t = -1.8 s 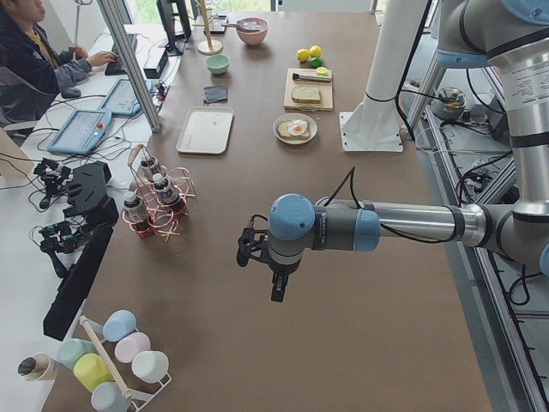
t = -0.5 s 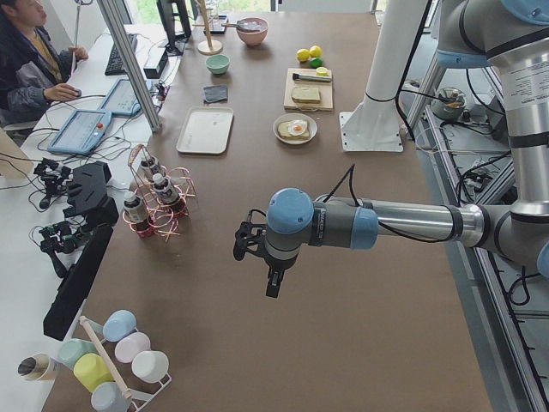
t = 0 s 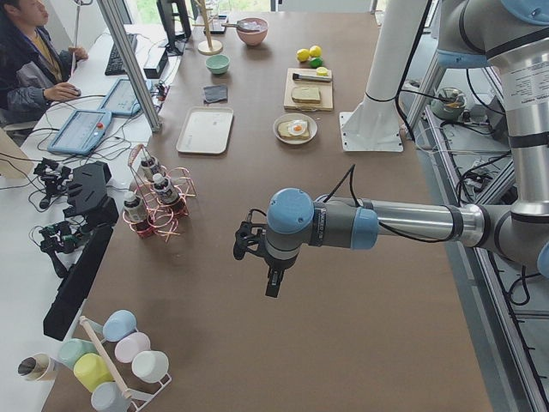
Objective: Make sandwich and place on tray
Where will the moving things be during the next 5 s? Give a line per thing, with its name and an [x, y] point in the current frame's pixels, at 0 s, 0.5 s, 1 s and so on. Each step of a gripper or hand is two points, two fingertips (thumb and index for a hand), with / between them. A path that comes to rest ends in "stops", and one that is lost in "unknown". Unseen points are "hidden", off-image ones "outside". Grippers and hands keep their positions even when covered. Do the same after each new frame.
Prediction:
robot's left gripper: [272, 290]/[279, 259] [273, 291]/[280, 260] [274, 291]/[281, 259] [274, 290]/[281, 259] [278, 280]/[286, 250] [281, 271]/[291, 241] [283, 264]/[291, 234] [279, 258]/[288, 230] [277, 266]/[284, 236] stops
robot's right gripper: [281, 8]/[280, 1] [282, 8]/[281, 1] [283, 9]/[282, 2] [283, 10]/[282, 3] [285, 12]/[282, 7] [286, 19]/[284, 14] [287, 37]/[286, 32] [291, 60]/[292, 56] [301, 84]/[301, 77] [303, 93]/[304, 89] [303, 94]/[304, 90]

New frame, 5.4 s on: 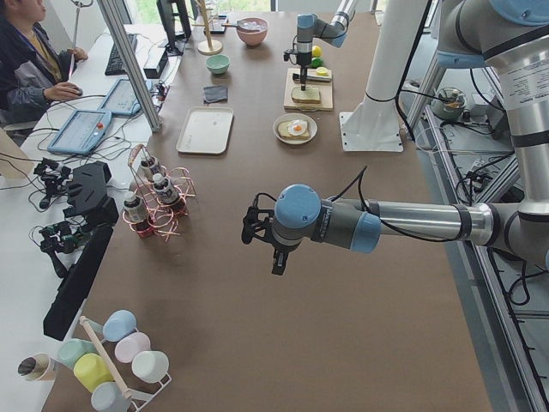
plain bread slice: [305, 94] [302, 97] [299, 99] [296, 103] [295, 114] [294, 124] [294, 125] hidden hidden hidden [294, 125]
long metal reacher stick: [75, 38] [75, 38] [75, 38] [75, 38] [75, 35] [75, 32] [59, 24] [56, 24] [55, 24] [58, 24] [77, 24]
human hand on the left: [75, 88]/[82, 91] [74, 88]/[82, 91] [74, 88]/[81, 91] [73, 85]/[80, 88] [71, 76]/[77, 80] [69, 67]/[74, 71] [59, 50]/[63, 53] [56, 50]/[60, 54] [54, 50]/[58, 54] [54, 52]/[60, 57] [65, 61]/[70, 67]
human hand on the right: [72, 50]/[77, 52] [72, 50]/[77, 52] [72, 50]/[77, 52] [72, 50]/[77, 52] [72, 49]/[76, 51] [71, 48]/[76, 51] [61, 37]/[65, 34] [59, 40]/[63, 38] [56, 43]/[61, 42] [60, 47]/[65, 47] [77, 53]/[85, 53]
robot's left gripper: [277, 266]/[283, 236] [276, 266]/[283, 236] [277, 266]/[283, 236] [276, 266]/[283, 236] [276, 267]/[282, 237] [276, 267]/[283, 237] [273, 260]/[278, 230] [262, 205]/[263, 178] [271, 171]/[270, 149] [284, 152]/[284, 133] [294, 148]/[294, 132]
robot's right gripper: [303, 94]/[304, 91] [303, 93]/[304, 93] [300, 89]/[300, 89] [293, 99]/[293, 99] [291, 114]/[291, 114] [293, 118]/[293, 118] [291, 116]/[292, 115] [282, 97]/[285, 96] [269, 75]/[272, 73] [265, 55]/[266, 51] [269, 43]/[269, 38]

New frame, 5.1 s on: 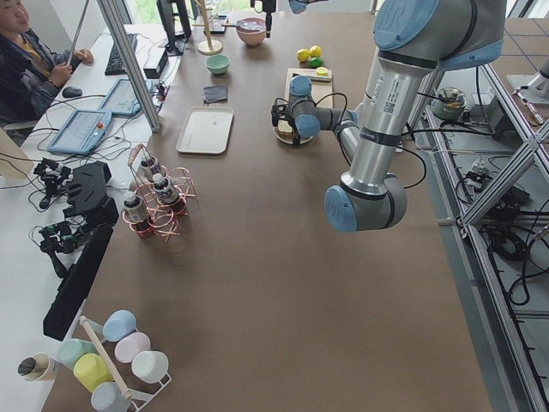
plain bread slice: [294, 125] [294, 125] [294, 125] [295, 123] [277, 119] [251, 115] [233, 117] [216, 121] [202, 124] hidden hidden
round white plate: [295, 129] [295, 129] [295, 129] [296, 127] [278, 123] [252, 117] [234, 120] [218, 124] [204, 127] stops
bread slice with fried egg: [294, 130] [294, 130] [294, 130] [295, 128] [277, 124] [252, 119] [234, 122] [217, 126] [203, 129] hidden hidden
long metal reacher stick: [81, 24] [63, 26] [46, 27] [40, 22] [41, 25] [45, 30] [49, 34] [52, 37] stops
human hand on the left: [67, 64]/[72, 69] [58, 63]/[63, 67] [48, 62]/[54, 66] [48, 50]/[54, 54] [49, 54]/[55, 58] [50, 66]/[56, 70] [52, 71]/[58, 75] [55, 77]/[61, 80] stops
human hand on the right: [81, 54]/[89, 55] [78, 58]/[87, 59] [76, 61]/[85, 64] [68, 68]/[77, 70] [65, 71]/[73, 72] [63, 72]/[73, 73] [61, 73]/[70, 75] [59, 74]/[67, 77] [57, 76]/[64, 79] outside outside
robot's left gripper: [295, 147]/[295, 132] [296, 151]/[296, 139] [297, 151]/[297, 142] [298, 148]/[298, 145] [292, 141]/[292, 140] [256, 133]/[256, 132] [219, 135]/[219, 135] [209, 136]/[208, 135] [207, 139]/[206, 135] [201, 138]/[200, 124] [201, 158]/[205, 144]

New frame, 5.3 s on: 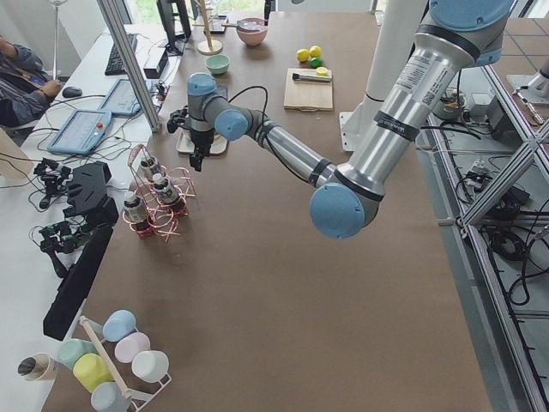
robot's left gripper: [199, 171]/[207, 158] [219, 208]/[232, 190] [239, 257]/[253, 232] [253, 283]/[266, 256] [257, 290]/[269, 262] stops
robot's right gripper: [268, 29]/[268, 23] [272, 15]/[271, 8] [284, 12]/[282, 4] stops

